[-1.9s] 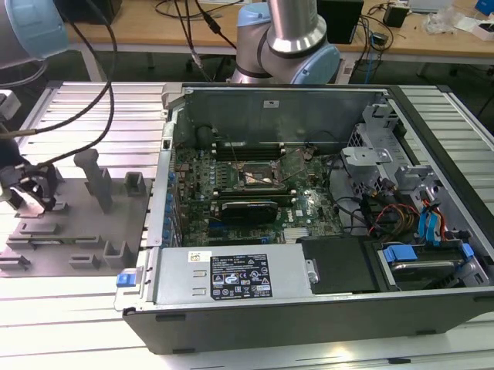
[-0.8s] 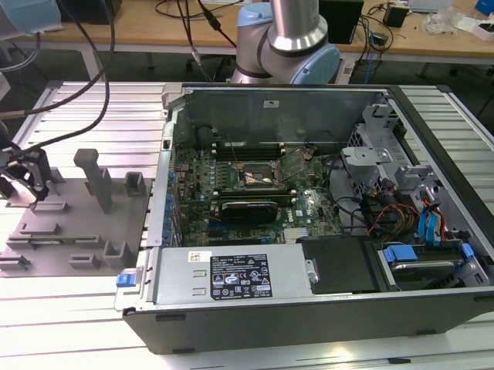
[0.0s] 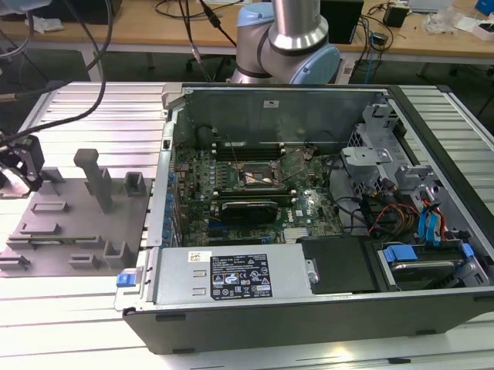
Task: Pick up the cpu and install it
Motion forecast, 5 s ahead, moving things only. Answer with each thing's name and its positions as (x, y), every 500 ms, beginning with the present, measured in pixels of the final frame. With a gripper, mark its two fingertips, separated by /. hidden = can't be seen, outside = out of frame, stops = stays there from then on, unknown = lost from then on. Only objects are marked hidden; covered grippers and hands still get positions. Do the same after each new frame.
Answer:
silver square CPU chip: (15, 187) (10, 180) (8, 177) (5, 173) (2, 169) (1, 166) (0, 161) hidden hidden hidden hidden
gripper: (37, 188)/(8, 187) (32, 182)/(3, 182) (30, 178)/(0, 177) (27, 175)/outside (25, 171)/outside (23, 169)/outside (19, 163)/outside (14, 156)/outside (11, 151)/outside (5, 144)/outside (1, 138)/outside

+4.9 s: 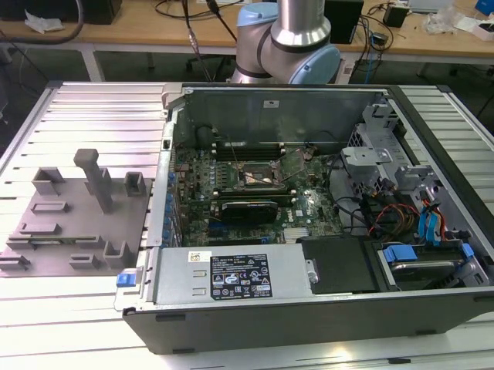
silver square CPU chip: hidden hidden hidden hidden hidden hidden hidden hidden (8, 92) (29, 92) (50, 91)
gripper: (1, 138)/outside outside outside outside outside outside outside (4, 96)/outside (26, 96)/outside (47, 96)/(9, 95) (72, 96)/(34, 95)

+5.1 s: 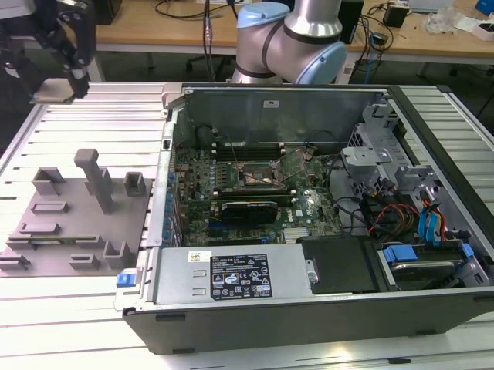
silver square CPU chip: (54, 91) (73, 91) (91, 91) (109, 91) (131, 91) (148, 91) (161, 91) (174, 91) (187, 91) (203, 95) (219, 100)
gripper: (75, 96)/(38, 95) (100, 96)/(62, 95) (118, 96)/(80, 95) (134, 96)/(97, 95) (154, 96)/(117, 95) (170, 97)/(134, 96) (186, 97)/(150, 96) (201, 97)/(164, 96) (208, 97)/(172, 96) (222, 98)/(187, 97) (240, 104)/(205, 103)

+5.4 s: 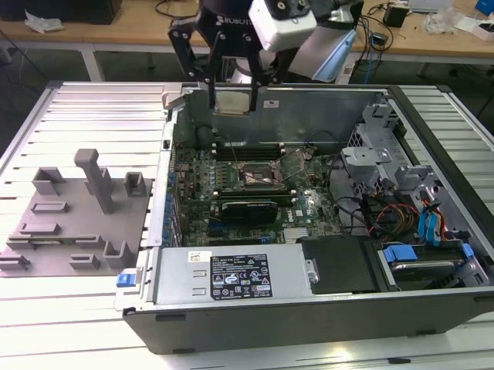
silver square CPU chip: (232, 103) (236, 109) (240, 115) (245, 121) (249, 126) (254, 130) (259, 134) (264, 139) (265, 142) (266, 146) (267, 149)
gripper: (251, 110)/(217, 108) (256, 117)/(222, 115) (258, 123)/(226, 120) (260, 127)/(229, 124) (264, 130)/(233, 128) (273, 133)/(244, 131) (276, 138)/(248, 136) (277, 142)/(249, 140) (277, 147)/(250, 145) (280, 152)/(253, 150) (279, 153)/(253, 152)

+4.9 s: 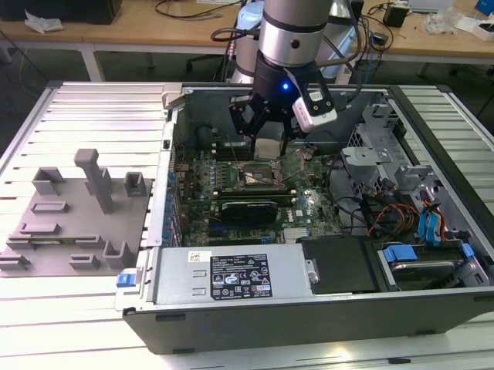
gripper: (279, 153)/(253, 151) (278, 154)/(252, 153) (276, 156)/(251, 155) (273, 159)/(249, 157) stops

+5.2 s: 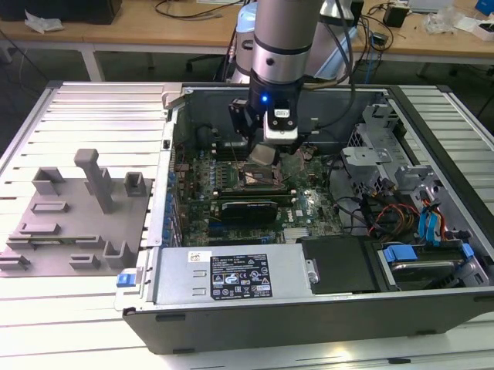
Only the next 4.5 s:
gripper: (274, 163)/(252, 154) (274, 164)/(254, 153) (274, 165)/(255, 152) (274, 166)/(257, 152) (273, 167)/(258, 152) (273, 168)/(260, 152) (272, 169)/(262, 152) (271, 170)/(264, 152) stops

